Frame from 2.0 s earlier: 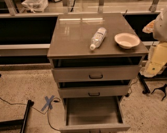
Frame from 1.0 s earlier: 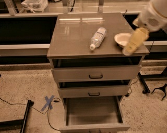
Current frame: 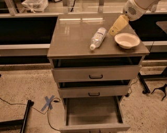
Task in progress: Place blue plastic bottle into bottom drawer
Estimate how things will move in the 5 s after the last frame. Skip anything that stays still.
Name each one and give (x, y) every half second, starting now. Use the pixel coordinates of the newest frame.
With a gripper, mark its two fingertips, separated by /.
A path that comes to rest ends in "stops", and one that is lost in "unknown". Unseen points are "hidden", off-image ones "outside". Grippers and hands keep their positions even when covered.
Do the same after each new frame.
robot gripper with yellow fingers: (109, 36)/(123, 13) (102, 34)/(119, 14) (93, 35)/(118, 17) (87, 37)/(118, 22) (85, 40)/(117, 29) (83, 41)/(116, 33) (83, 41)/(115, 35) (83, 42)/(114, 37) (84, 43)/(114, 38) (83, 42)/(111, 38) (84, 42)/(108, 37)

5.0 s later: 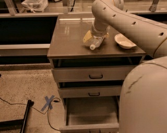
clear plastic bottle with blue label: (99, 38) (95, 36) (91, 35) (93, 34) (95, 33) (98, 36) (97, 39) (97, 44) (97, 46) (99, 56) (100, 71)
robot gripper with yellow fingers: (84, 42)/(108, 37) (86, 41)/(102, 36) (87, 39)/(97, 35) (91, 39)/(98, 33) (94, 39)/(98, 32) (98, 44)/(102, 36) (97, 46)/(101, 38) (98, 52)/(101, 42) (99, 55)/(102, 43) (101, 65)/(102, 52) (103, 78)/(102, 66)

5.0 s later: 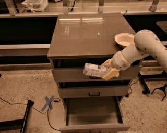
clear plastic bottle with blue label: (100, 71) (101, 75) (102, 79) (105, 84) (106, 87) (107, 91) (107, 99) (107, 101) (106, 105) (106, 109) (105, 112)
robot gripper with yellow fingers: (103, 78)/(102, 66) (104, 82)/(102, 70) (104, 85)/(102, 74) (107, 91)/(104, 79) (109, 93)/(105, 82) (109, 97)/(106, 86) (109, 105)/(106, 94) (110, 106)/(106, 96) (110, 110)/(106, 100) (109, 114)/(105, 104) (108, 117)/(104, 107)

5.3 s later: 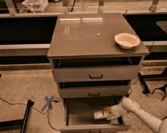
clear plastic bottle with blue label: (104, 114) (104, 114) (102, 115) (101, 114) (101, 113) (100, 114) (100, 115) (101, 117) stops
robot gripper with yellow fingers: (107, 119)/(104, 109) (107, 119)/(103, 109) (105, 119)/(102, 109) (103, 118)/(101, 109) (102, 118)/(100, 108) (102, 119)/(100, 109) (104, 122)/(100, 106) (105, 125)/(100, 103) (103, 124)/(99, 106) (102, 126)/(98, 107) (105, 129)/(100, 106)

